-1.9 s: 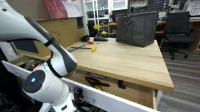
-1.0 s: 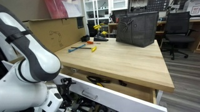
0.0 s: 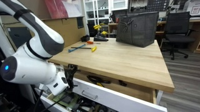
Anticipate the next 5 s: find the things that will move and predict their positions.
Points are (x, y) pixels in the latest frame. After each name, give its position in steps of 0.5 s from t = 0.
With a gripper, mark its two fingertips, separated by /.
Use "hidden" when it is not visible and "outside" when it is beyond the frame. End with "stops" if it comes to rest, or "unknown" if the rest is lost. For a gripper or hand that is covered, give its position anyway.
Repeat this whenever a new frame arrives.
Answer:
white-fronted wooden drawer with clamps: (107, 85) (107, 85) (107, 85) (107, 85) (107, 85) (107, 85) (106, 86) (105, 87) (101, 92) (97, 96) (95, 98)
gripper: (76, 86)/(79, 73) (69, 92)/(76, 80) (72, 88)/(80, 78) (73, 85)/(82, 75) (69, 86)/(80, 78) (67, 89)/(78, 81) (65, 91)/(75, 83) (61, 93)/(72, 85) (50, 100)/(62, 90) (37, 107)/(51, 96) (31, 110)/(45, 99)

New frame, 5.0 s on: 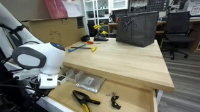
gripper: (31, 110)/(45, 99) (29, 111)/(43, 100) (35, 108)/(47, 96) (38, 95)/(49, 83) (43, 81)/(53, 70) (48, 71)/(55, 62) (45, 68)/(52, 60) (39, 67)/(46, 60) (32, 69)/(40, 62) (26, 76)/(35, 70) (26, 82)/(36, 75)

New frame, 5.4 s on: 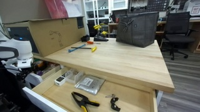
white-fronted wooden drawer with tape rolls: (37, 67) (33, 69) (26, 73) (24, 74) (28, 72) stops
gripper: (25, 83)/(35, 76) (17, 88)/(28, 80) (7, 92)/(20, 84) (11, 90)/(23, 82) (17, 84)/(26, 75) (13, 80)/(22, 72) (9, 78)/(18, 71) (13, 72)/(19, 65) (24, 69)/(27, 62) (34, 65)/(34, 58) (34, 59)/(33, 52)

